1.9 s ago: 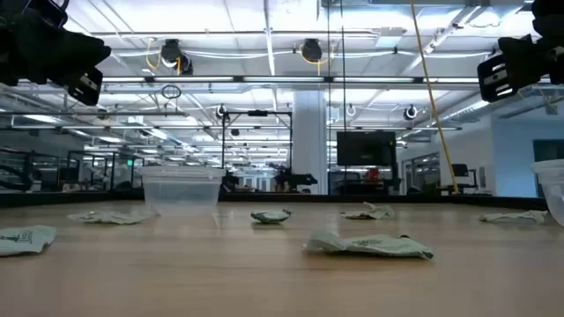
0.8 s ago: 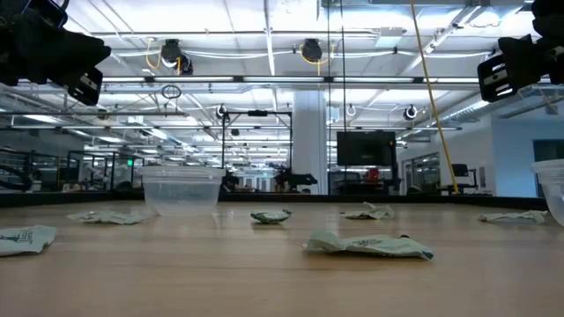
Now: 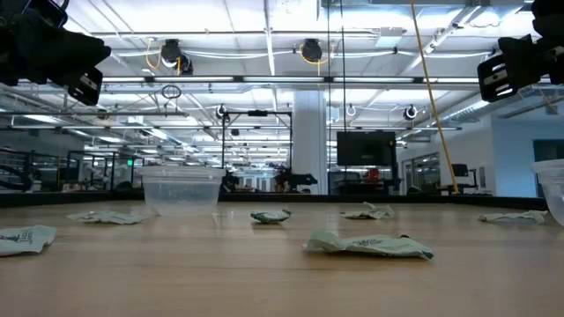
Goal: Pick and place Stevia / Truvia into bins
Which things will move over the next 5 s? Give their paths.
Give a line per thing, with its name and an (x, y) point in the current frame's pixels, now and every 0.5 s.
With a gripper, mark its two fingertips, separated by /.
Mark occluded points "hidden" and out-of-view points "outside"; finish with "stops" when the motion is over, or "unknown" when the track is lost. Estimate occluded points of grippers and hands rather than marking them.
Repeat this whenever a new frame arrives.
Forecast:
robot's left gripper: (107, 50)/(101, 45) (107, 50)/(101, 45) (108, 51)/(102, 46) (122, 61)/(118, 57) (124, 65)/(121, 61) (131, 65)/(129, 62) (144, 21)/(145, 19) (161, 27)/(161, 26) (163, 36)/(164, 35) (163, 37)/(164, 37) (162, 42)/(163, 41)
robot's right gripper: (531, 52)/(501, 66) (531, 52)/(502, 66) (531, 50)/(501, 64) outside/(502, 8) outside/(488, 13) (426, 52)/(422, 59) (377, 165)/(380, 168) (377, 223)/(381, 221) (379, 214)/(379, 214) (432, 105)/(431, 105) outside

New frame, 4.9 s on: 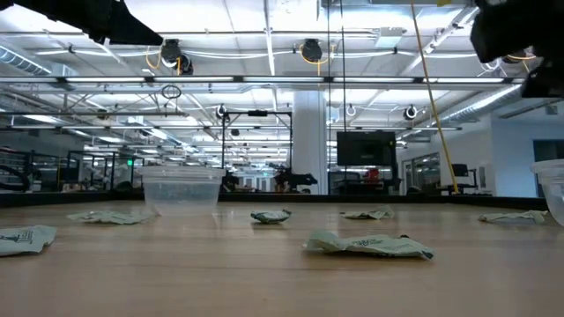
green sweetener packet: (271, 217) (271, 217) (271, 217) (271, 217) (271, 217) (271, 217) (272, 215) (243, 200) (207, 182) (179, 184) (170, 204)
clear plastic tub: (182, 190) (182, 190) (182, 190) (182, 190) (182, 190) (182, 190) (182, 190) (182, 190) (182, 190) (177, 190) (169, 190)
robot's left gripper: (162, 42)/(163, 41) (162, 42)/(163, 41) (165, 34)/(165, 32) (187, 68)/(183, 66) (220, 97)/(213, 93) (270, 180)/(256, 188) (270, 214)/(265, 221) (250, 111)/(250, 111) (176, 139)/(175, 139) (179, 190)/(178, 190) (190, 174)/(188, 176)
robot's right gripper: outside outside outside (500, 113)/(498, 119) (384, 58)/(387, 63) (368, 64)/(372, 68) (363, 54)/(366, 58) (364, 56)/(367, 60) (363, 56)/(367, 60) (361, 79)/(366, 83) (354, 101)/(357, 105)

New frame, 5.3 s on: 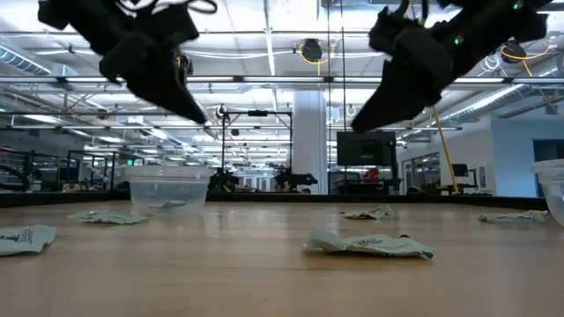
green sweetener packet: (368, 214) (368, 214) (368, 186) (373, 123) (459, 75) hidden hidden hidden hidden hidden hidden
robot's left gripper: (207, 120)/(204, 120) (211, 103)/(210, 102) (212, 102)/(211, 102) (212, 102)/(211, 101) (213, 101)/(212, 100) (214, 100)/(213, 99) (214, 100)/(213, 99) (200, 103)/(193, 100) (112, 167)/(94, 165) (98, 215)/(80, 221) (75, 231)/(74, 232)
robot's right gripper: (350, 137)/(352, 141) (365, 198)/(366, 195) (373, 223)/(374, 220) (371, 143)/(370, 144) outside outside outside outside (412, 32)/(410, 38) (392, 30)/(389, 34) (386, 13)/(383, 16)

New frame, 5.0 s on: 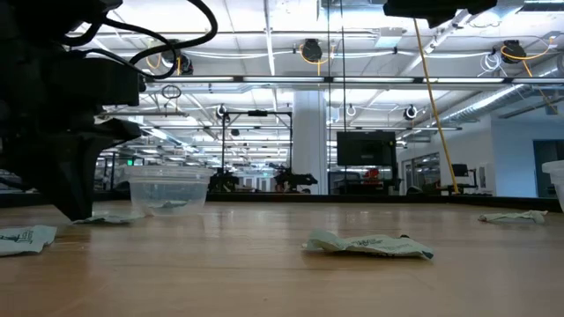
green sweetener packet: (106, 217) (99, 219) (97, 219) (93, 218) (140, 148) (176, 168) (172, 201) stops
robot's left gripper: (75, 231)/(74, 232) (76, 212)/(74, 212) (85, 209)/(61, 215) (71, 226)/(66, 228) (135, 139)/(134, 139) (160, 174)/(160, 174) (168, 173)/(160, 177) (201, 131)/(195, 136) (214, 113)/(209, 118) stops
robot's right gripper: (386, 13)/(383, 16) (386, 13)/(383, 16) (386, 13)/(383, 16) (386, 14)/(384, 17) (386, 14)/(384, 17) (375, 25)/(374, 28) (373, 34)/(372, 37) (371, 31)/(371, 33) (435, 126)/(433, 128) (457, 165)/(460, 169) (499, 192)/(500, 189)

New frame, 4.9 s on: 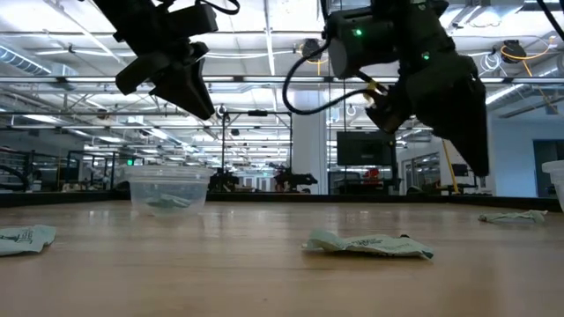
green sweetener packet: (514, 217) (513, 218) (514, 209) (467, 145) hidden hidden hidden hidden hidden hidden hidden
green sweetener packet: (23, 240) (23, 240) (23, 240) (23, 240) (23, 240) (23, 240) (23, 240) (23, 240) (23, 240) (30, 234) (67, 200)
robot's left gripper: (212, 114)/(208, 118) (213, 114)/(209, 118) (214, 113)/(210, 117) (214, 113)/(211, 117) (214, 113)/(211, 117) (214, 114)/(210, 118) (220, 109)/(217, 112) (119, 124)/(97, 115) (88, 161)/(58, 152) (69, 209)/(28, 200) (78, 246)/(20, 247)
robot's right gripper: (484, 182)/(485, 182) (527, 225)/(526, 220) (525, 233)/(524, 231) (482, 165)/(482, 165) outside outside outside (420, 30)/(415, 38) outside outside outside

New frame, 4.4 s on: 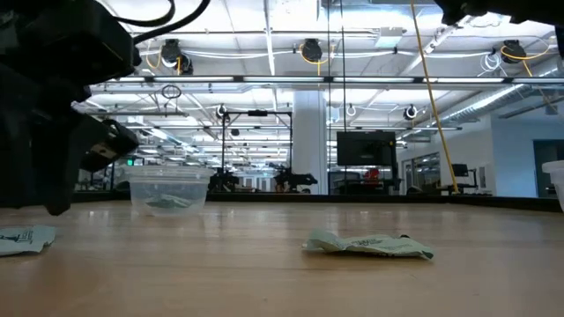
green sweetener packet: (23, 240) (60, 207) (97, 173) (130, 160) (158, 177) (175, 188) (175, 192) stops
green sweetener packet: (368, 245) (368, 245) (368, 245) (368, 245) (368, 245) (368, 245) (368, 245) (368, 245) (357, 241) (344, 237) (346, 159)
robot's left gripper: (63, 209)/(27, 202) (79, 232)/(16, 229) (56, 246)/(53, 246) (161, 121)/(160, 121) (169, 165)/(168, 166) (174, 165)/(172, 166) (195, 146)/(187, 150) (216, 115)/(210, 117) stops
robot's right gripper: outside outside outside/(384, 4) (381, 12)/(380, 17) (378, 43)/(377, 49) (383, 76)/(381, 81) (354, 58)/(351, 67) (321, 90)/(310, 110) (324, 259)/(316, 251) (324, 266)/(320, 255) (314, 203)/(314, 203)

